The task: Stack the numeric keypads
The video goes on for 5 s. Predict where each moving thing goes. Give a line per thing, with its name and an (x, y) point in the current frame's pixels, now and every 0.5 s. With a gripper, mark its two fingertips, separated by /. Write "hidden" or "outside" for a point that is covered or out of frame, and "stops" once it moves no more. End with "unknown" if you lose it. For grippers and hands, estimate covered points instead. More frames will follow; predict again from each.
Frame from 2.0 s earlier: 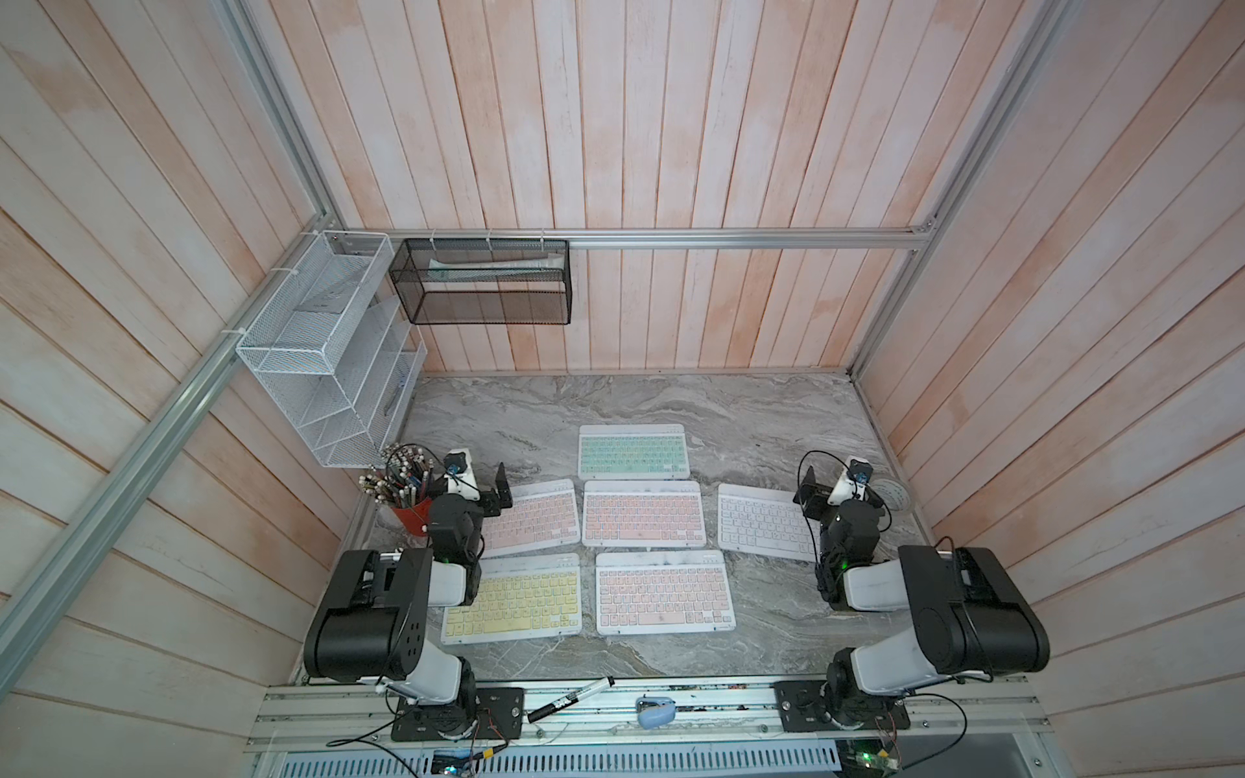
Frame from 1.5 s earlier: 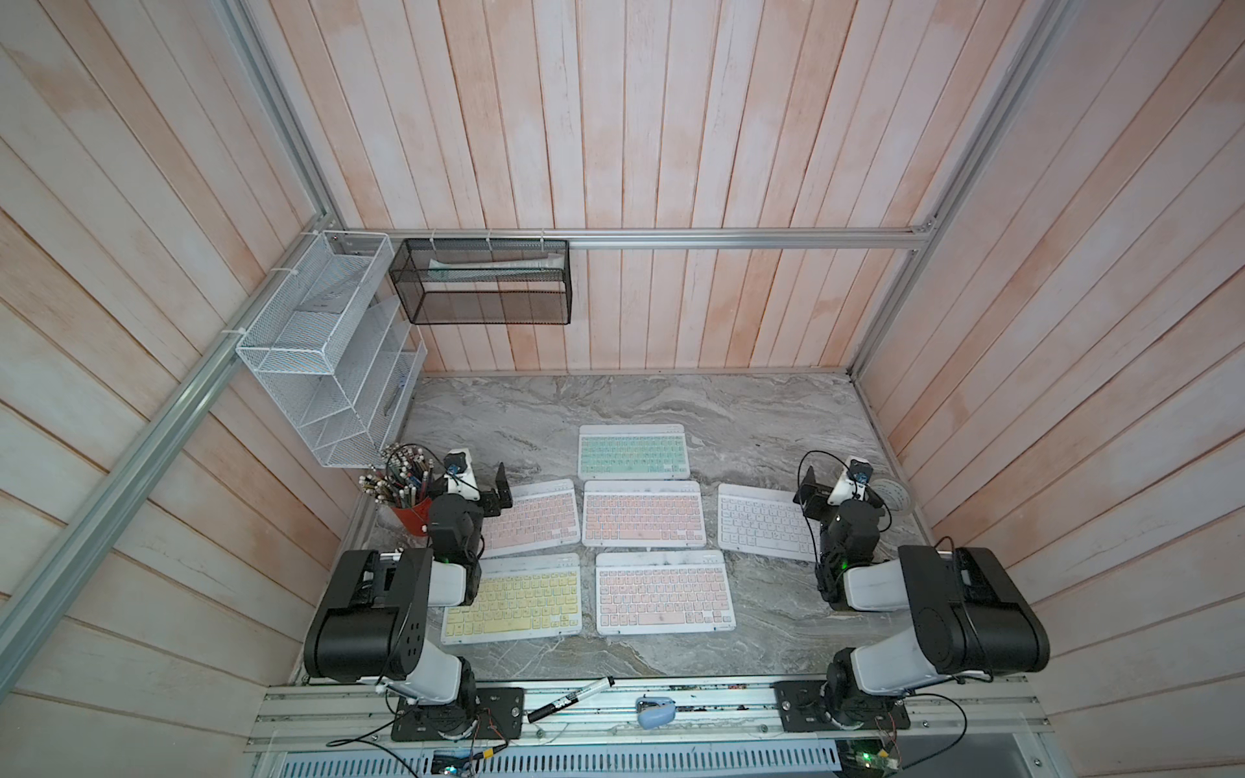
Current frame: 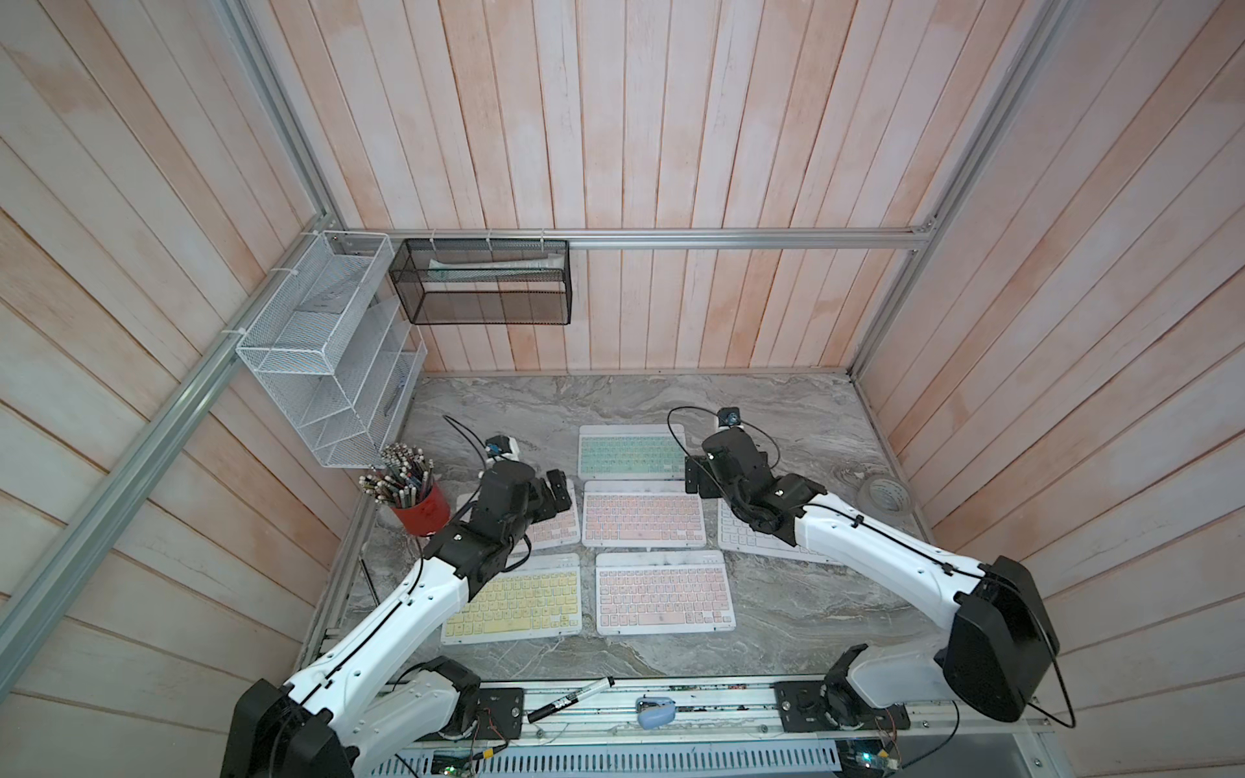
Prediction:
robot's left gripper: (514, 490)/(561, 475) (566, 531)/(611, 521) (586, 559)/(630, 552) (585, 579)/(630, 573) (583, 586)/(631, 581) (586, 591)/(633, 587) (588, 593)/(635, 589) (593, 591)/(640, 587) (597, 590)/(643, 586) (595, 592)/(641, 588) (592, 597)/(634, 591)
robot's right gripper: (693, 461)/(742, 458) (702, 512)/(744, 520) (704, 547)/(733, 561) (708, 548)/(739, 559) (717, 563)/(752, 571) (711, 578)/(746, 585) (709, 581)/(743, 588) (707, 583)/(741, 590) (702, 581)/(736, 587) (697, 578)/(725, 584) (704, 576)/(723, 586)

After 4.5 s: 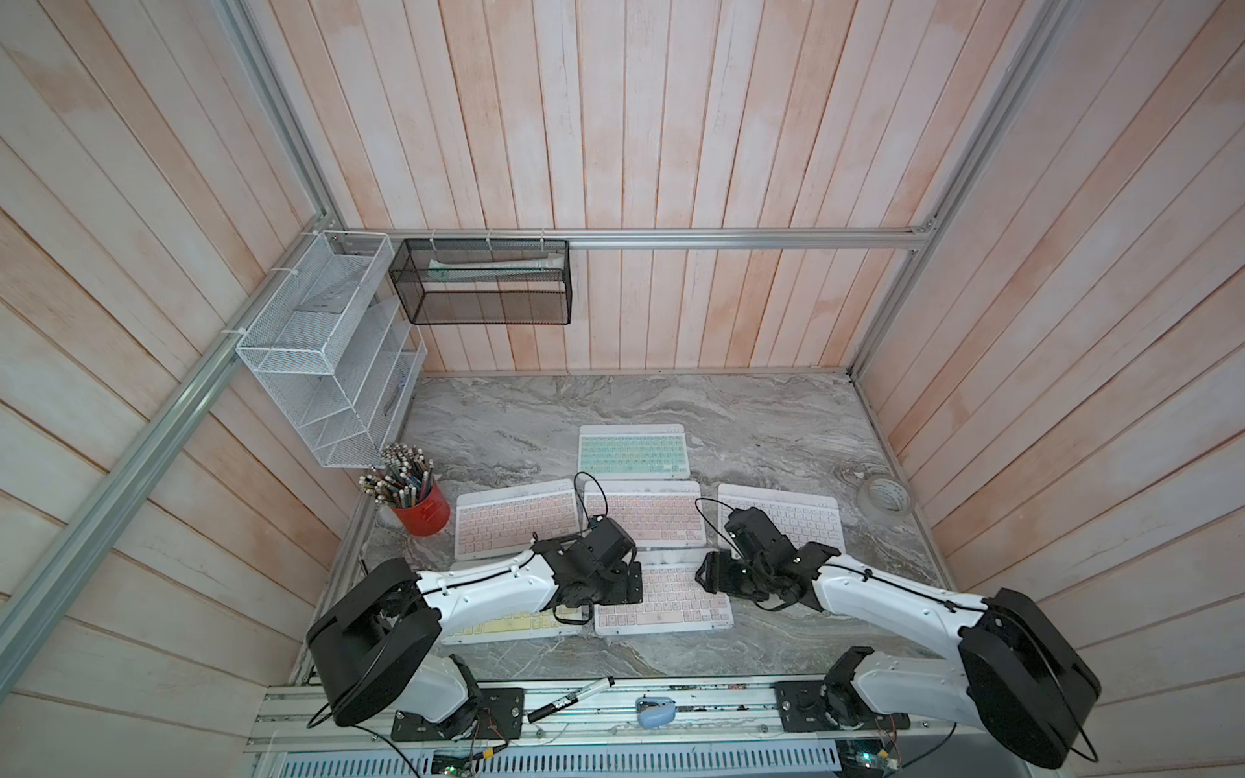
pink keyboard: (661, 593) (660, 594) (659, 595) (661, 591) (662, 586) (663, 581) (661, 581) (658, 586) (652, 559) (642, 513) (632, 466)
robot's left gripper: (595, 592)/(641, 588) (592, 597)/(634, 591) (593, 595)/(631, 587) (597, 588)/(630, 580) (599, 582)/(629, 576) (602, 578)/(627, 572) (615, 561)/(636, 557) (625, 583)/(639, 582) (623, 571)/(624, 570) (599, 522)/(600, 522) (596, 463)/(596, 462)
robot's right gripper: (697, 578)/(725, 584) (704, 576)/(723, 586) (706, 576)/(723, 586) (707, 574)/(724, 584) (707, 572)/(723, 582) (707, 568)/(723, 577) (707, 570)/(722, 579) (701, 589)/(714, 598) (706, 577)/(722, 586) (732, 519)/(746, 531) (751, 448)/(759, 459)

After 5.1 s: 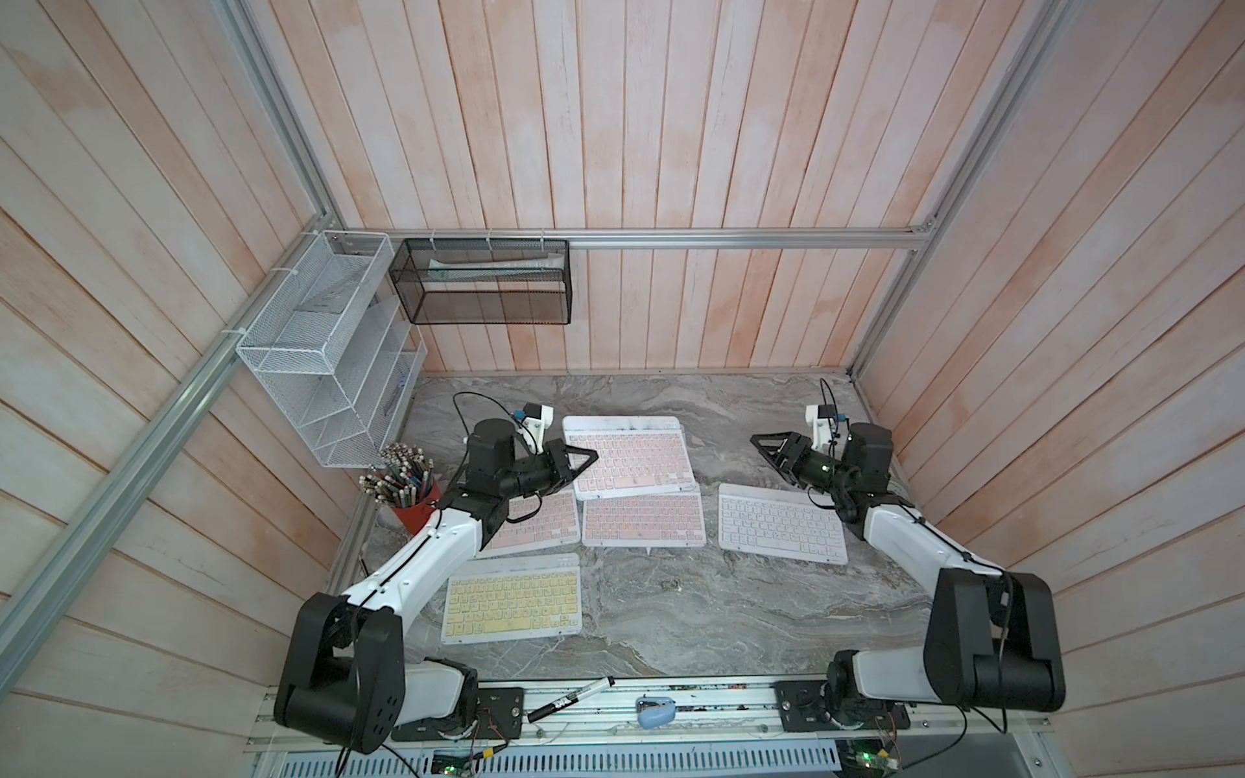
pink keyboard: (630, 457) (637, 445) (643, 432) (650, 420) (643, 426) (635, 432) (628, 438) (630, 442) stops
robot's left gripper: (596, 455)/(596, 455) (609, 423)/(610, 423) (613, 426)/(613, 425) (613, 419)/(613, 418) (590, 421)/(603, 399) (569, 432)/(592, 410) (565, 444)/(592, 425) (571, 454)/(599, 435) stops
robot's right gripper: (753, 438)/(760, 449) (739, 420)/(742, 430) (699, 416)/(702, 426) (697, 417)/(697, 417) (694, 410)/(694, 411) (681, 409)/(681, 410) (670, 425)/(671, 426) (674, 431)/(674, 432) (677, 439)/(681, 447) (687, 434)/(693, 443) (691, 441)/(698, 450)

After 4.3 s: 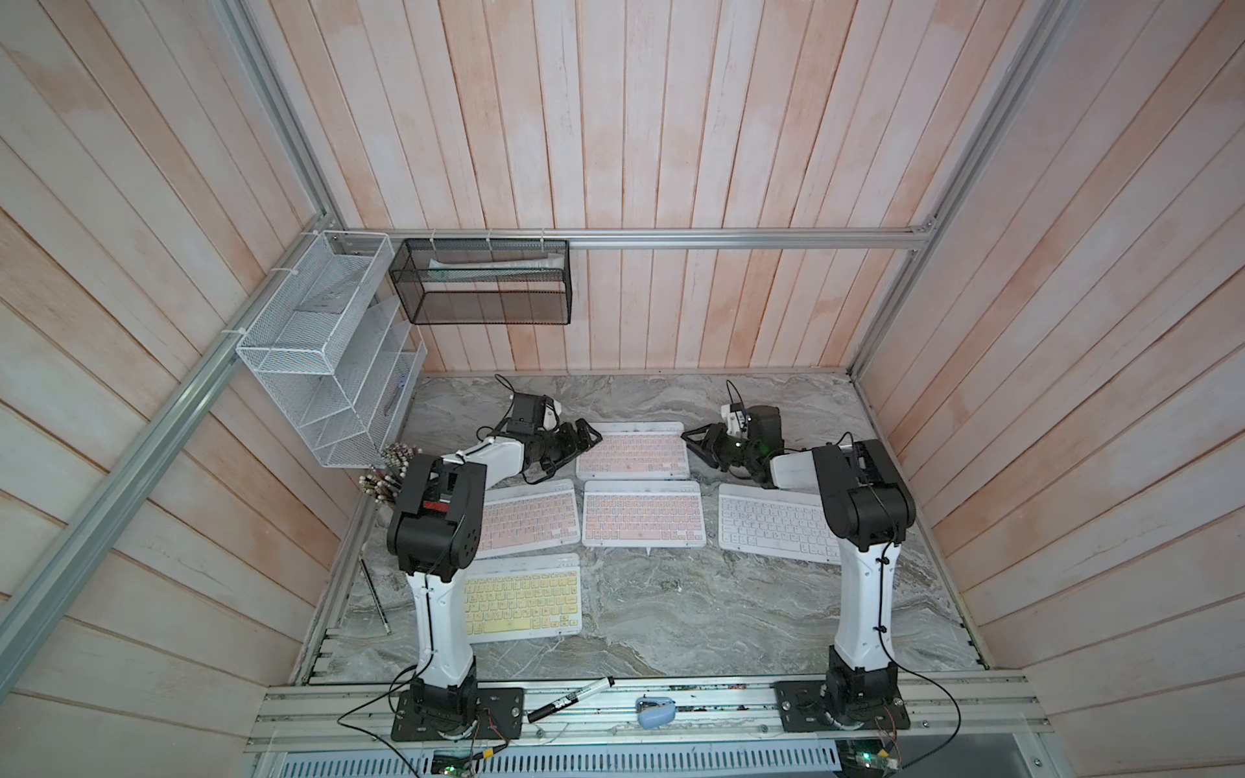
robot's left gripper: (573, 456)/(601, 438) (577, 457)/(607, 440) (549, 429)/(586, 411) (562, 494)/(608, 485) (545, 543)/(592, 533) (571, 516)/(615, 509) (583, 502)/(627, 496) stops
robot's right gripper: (682, 435)/(688, 444) (688, 437)/(694, 446) (715, 415)/(729, 426) (702, 462)/(724, 465) (672, 509)/(705, 510) (685, 502)/(716, 507) (689, 501)/(720, 509) (684, 503)/(714, 511) stops

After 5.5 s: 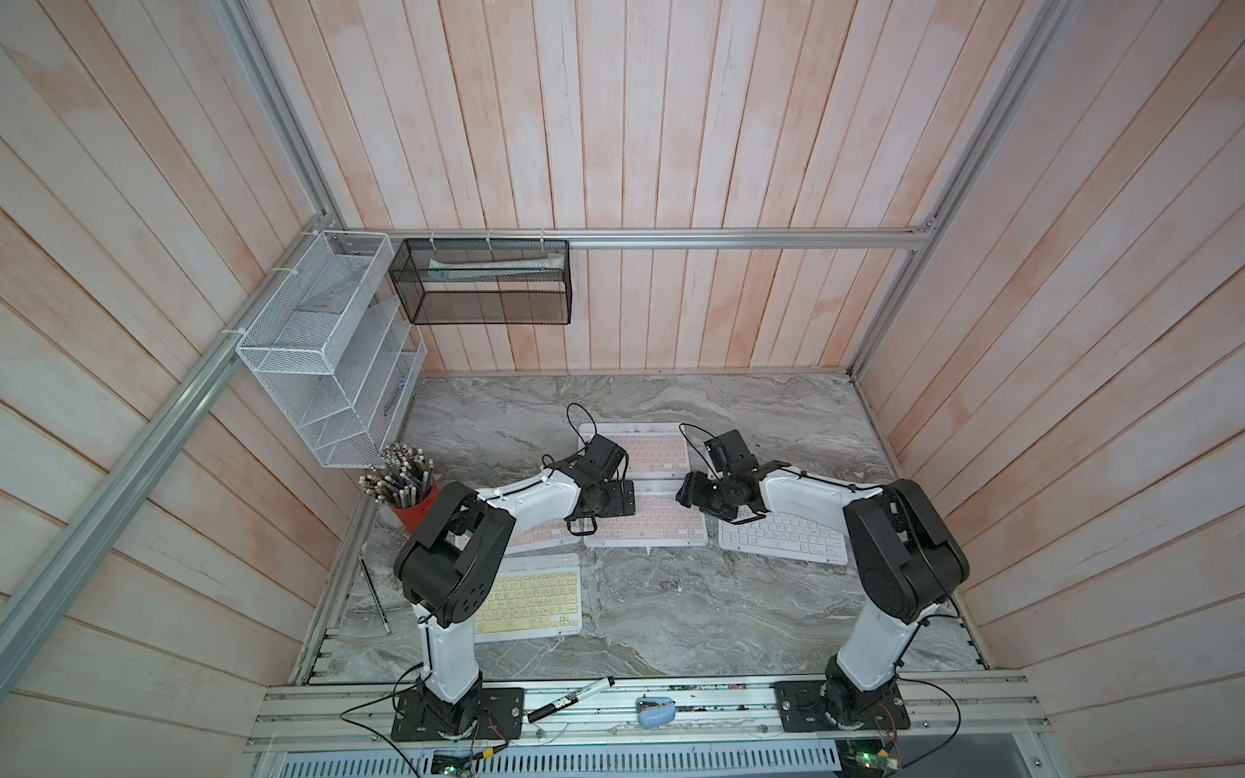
pink keyboard: (644, 513) (644, 512) (653, 508) (656, 508) (656, 506) (660, 497) (661, 476) (653, 454) (647, 442) (640, 437) (635, 443)
robot's left gripper: (586, 508)/(630, 504) (586, 509)/(628, 504) (596, 510)/(636, 504) (599, 514)/(638, 507) (597, 512)/(636, 505) (581, 482)/(617, 470) (586, 476)/(614, 460) (590, 477)/(617, 460) (593, 453)/(621, 437) (587, 450)/(615, 434) (585, 442)/(614, 426)
robot's right gripper: (677, 498)/(702, 507) (686, 492)/(700, 505) (678, 489)/(686, 499) (689, 492)/(697, 500) (692, 493)/(693, 494) (695, 486)/(695, 487) (702, 463)/(702, 463) (695, 444)/(696, 444) (685, 430)/(686, 431) (677, 426)/(677, 427) (670, 437)/(672, 440)

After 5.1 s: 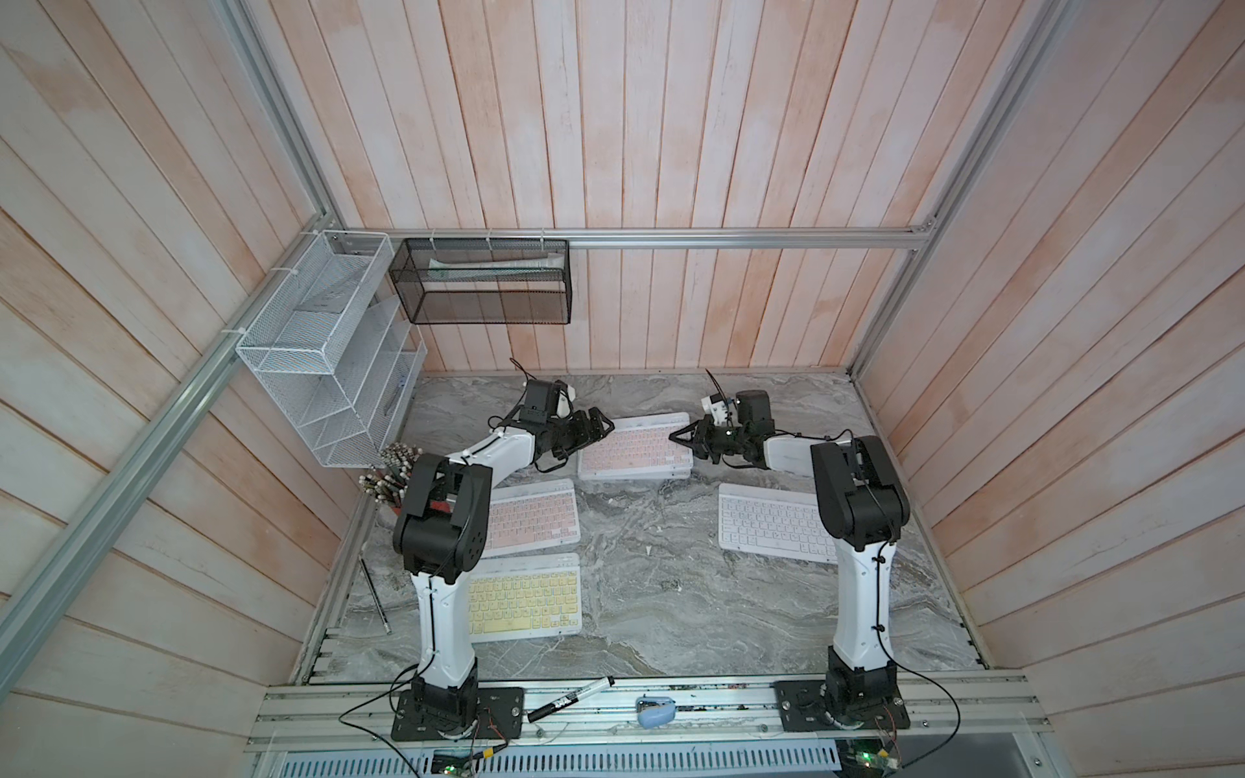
yellow keyboard: (514, 599) (514, 599) (514, 599) (514, 599) (514, 599) (514, 599) (514, 599) (538, 593) (577, 583) (593, 580) (593, 580)
robot's left gripper: (584, 441)/(613, 426) (580, 440)/(610, 426) (580, 440)/(610, 426) (570, 445)/(604, 429) (535, 482)/(576, 464) (497, 581)/(542, 555) (522, 595)/(567, 572) (539, 596)/(582, 575) (594, 582)/(638, 572) (583, 565)/(631, 558) (518, 574)/(563, 552)
robot's right gripper: (670, 437)/(672, 440) (670, 428)/(680, 437) (674, 435)/(690, 445) (683, 438)/(701, 448) (720, 454)/(745, 462) (681, 482)/(706, 487) (666, 487)/(691, 490) (661, 494)/(684, 497) (661, 499)/(685, 502) (671, 504)/(696, 508) (649, 524)/(677, 525)

